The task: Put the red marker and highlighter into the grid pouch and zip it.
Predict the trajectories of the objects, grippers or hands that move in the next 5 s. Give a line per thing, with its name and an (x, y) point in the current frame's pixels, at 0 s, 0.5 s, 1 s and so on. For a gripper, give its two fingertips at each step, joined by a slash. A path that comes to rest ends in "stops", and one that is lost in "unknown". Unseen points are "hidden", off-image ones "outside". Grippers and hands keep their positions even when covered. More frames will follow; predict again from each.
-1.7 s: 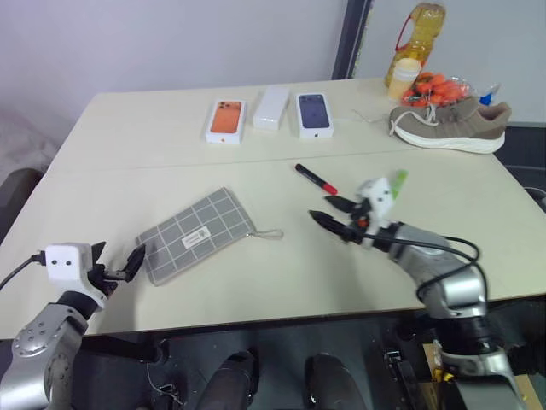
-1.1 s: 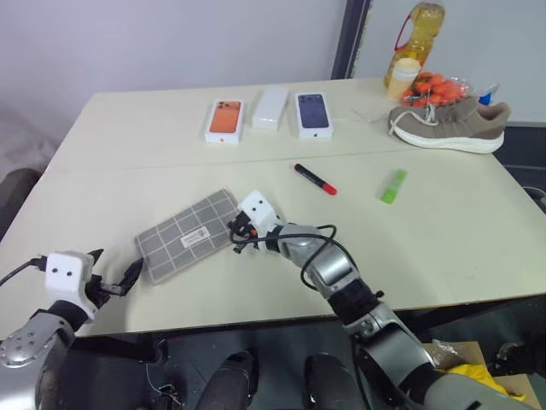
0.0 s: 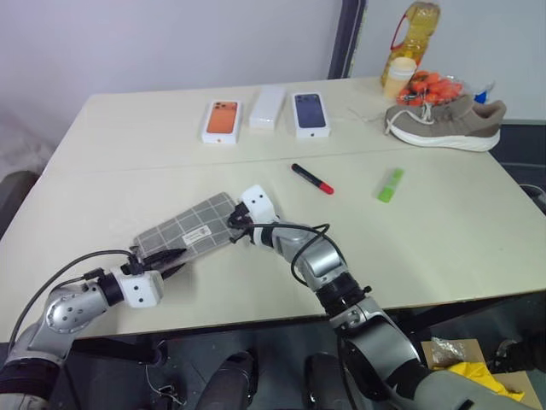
gray grid zipper pouch: (191, 235) (207, 214) (229, 199) (235, 200) (239, 202) (239, 203) (241, 202) (241, 202) (242, 201) stops
left gripper: (187, 249)/(186, 263) (200, 227)/(201, 234) (218, 210)/(222, 214) (225, 212)/(228, 216) (229, 213)/(232, 217) (228, 212)/(231, 217) (229, 210)/(233, 215) (229, 210)/(232, 214) (229, 209)/(232, 214) (225, 206)/(229, 211) (232, 208)/(235, 213)
right gripper: (226, 223)/(229, 218) (252, 210)/(263, 194) (276, 202)/(297, 177) (299, 203)/(318, 181) (289, 203)/(304, 187) (284, 198)/(290, 192) (284, 202)/(290, 190) (288, 197)/(292, 192) (292, 202)/(300, 188) (285, 190)/(288, 187) (253, 201)/(257, 197)

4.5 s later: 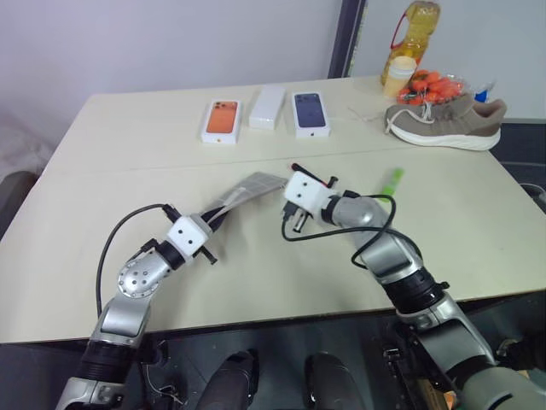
gray grid zipper pouch: (240, 198) (243, 198) (237, 197) (230, 197) (225, 195) (229, 189) (235, 185) stops
red and black marker: (313, 179) (313, 179) (313, 179) (313, 179) (312, 176) (302, 180) (296, 185) stops
left gripper: (225, 206)/(229, 211) (232, 208)/(235, 213) (225, 207)/(229, 212) (219, 206)/(222, 210) (214, 205)/(218, 210) (214, 200)/(220, 204) (218, 195)/(224, 200) stops
right gripper: (285, 190)/(288, 187) (253, 201)/(257, 197) (277, 201)/(288, 190) (300, 201)/(320, 183) (311, 192)/(323, 181) (312, 192)/(318, 184) (309, 197)/(315, 186) stops

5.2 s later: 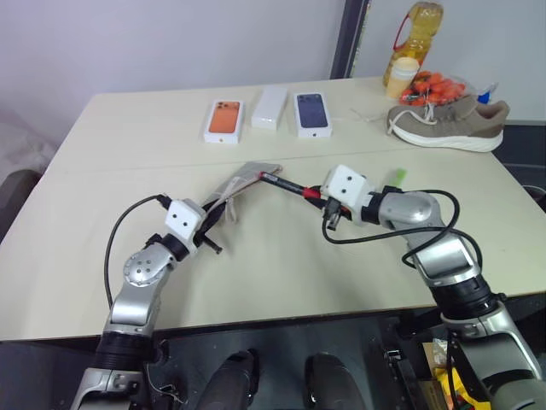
gray grid zipper pouch: (237, 187) (243, 190) (259, 211) (260, 202) (260, 192) (258, 191) (256, 189) (256, 189) (255, 188) (257, 190) (261, 198)
red and black marker: (291, 186) (285, 193) (267, 213) hidden hidden hidden hidden hidden (270, 182) (270, 181) hidden
green highlighter: (391, 185) (391, 185) (391, 185) (393, 184) (395, 183) (389, 181) (377, 180) (351, 185) (324, 190) (310, 195) (305, 202)
left gripper: (221, 198)/(227, 202) (227, 201)/(232, 206) (249, 216)/(252, 222) (249, 209)/(253, 214) (249, 202)/(253, 207) (246, 201)/(250, 205) (242, 199)/(247, 204) (241, 198)/(246, 202) (239, 196)/(245, 201) (241, 198)/(246, 203) (245, 204)/(250, 210)
right gripper: (304, 197)/(310, 187) (298, 202)/(303, 192) (281, 220)/(281, 205) (333, 207)/(343, 197) (386, 193)/(405, 189) (383, 192)/(396, 188) (373, 193)/(386, 188) (353, 198)/(364, 190) (334, 204)/(342, 193) (322, 210)/(329, 197) (317, 215)/(323, 202)

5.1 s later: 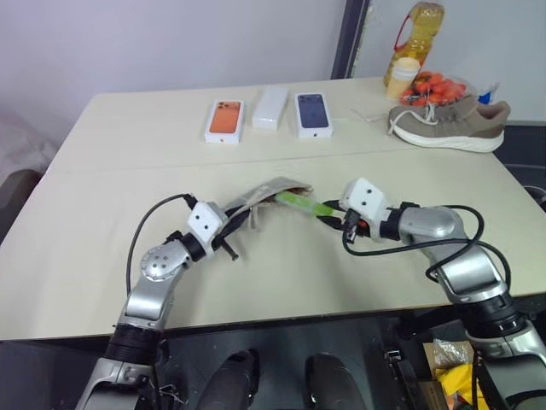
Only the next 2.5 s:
gray grid zipper pouch: (262, 199) (271, 198) (276, 198) (294, 185) (306, 179) (305, 179)
green highlighter: (304, 203) (287, 206) (292, 196) (307, 179) (315, 172) (313, 172)
left gripper: (246, 206)/(251, 211) (256, 212)/(259, 217) (256, 207)/(260, 212) (271, 188)/(276, 194) (283, 180)/(289, 185) (280, 182)/(287, 187)
right gripper: (317, 216)/(322, 203) (294, 215)/(296, 199) (294, 208)/(300, 176) (289, 206)/(306, 174) (290, 203)/(305, 187) (309, 189)/(313, 185)

